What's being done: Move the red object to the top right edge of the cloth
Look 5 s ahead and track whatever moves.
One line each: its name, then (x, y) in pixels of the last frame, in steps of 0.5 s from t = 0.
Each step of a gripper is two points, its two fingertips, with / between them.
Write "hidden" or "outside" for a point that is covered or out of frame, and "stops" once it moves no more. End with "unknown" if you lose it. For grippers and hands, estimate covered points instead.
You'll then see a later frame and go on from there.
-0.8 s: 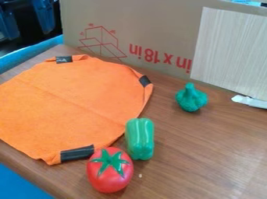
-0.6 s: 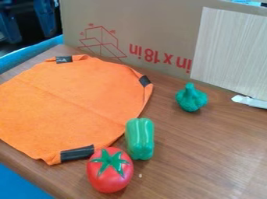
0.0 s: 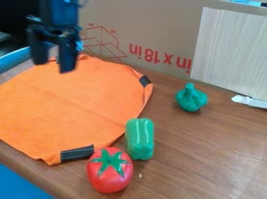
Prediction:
red toy tomato: (110, 170) (110, 170) (110, 170) (110, 170) (110, 169) (111, 168) (111, 168) (109, 150) (105, 122) (110, 98) (118, 82)
black robot gripper: (40, 63)/(67, 71) (64, 96)/(86, 115) (81, 113)/(93, 138) (99, 132)/(100, 161) (105, 142)/(106, 165) (108, 148)/(110, 163) (111, 155)/(115, 161) (110, 139)/(114, 143) (105, 110)/(110, 112) (108, 87)/(114, 88) (116, 71)/(122, 72)

